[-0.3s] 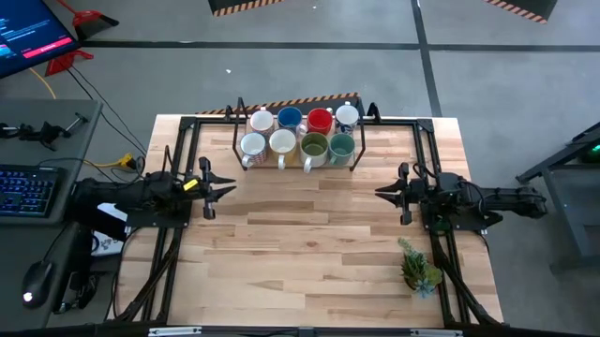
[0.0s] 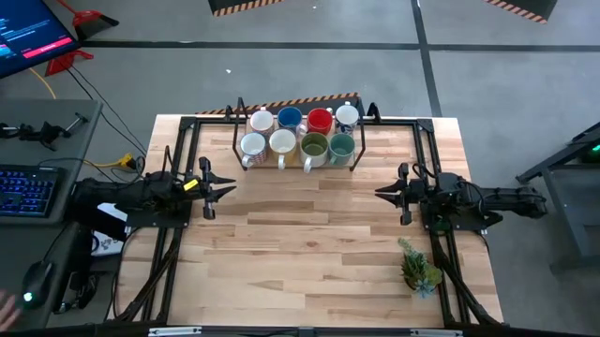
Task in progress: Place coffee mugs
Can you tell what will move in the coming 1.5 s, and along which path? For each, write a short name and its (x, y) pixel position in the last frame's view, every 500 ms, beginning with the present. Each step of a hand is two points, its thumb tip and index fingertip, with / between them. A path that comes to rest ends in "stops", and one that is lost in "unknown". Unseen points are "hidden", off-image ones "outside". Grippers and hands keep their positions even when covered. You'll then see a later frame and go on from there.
human hand: (1, 296)/(12, 297) (18, 283)/(28, 268) stops

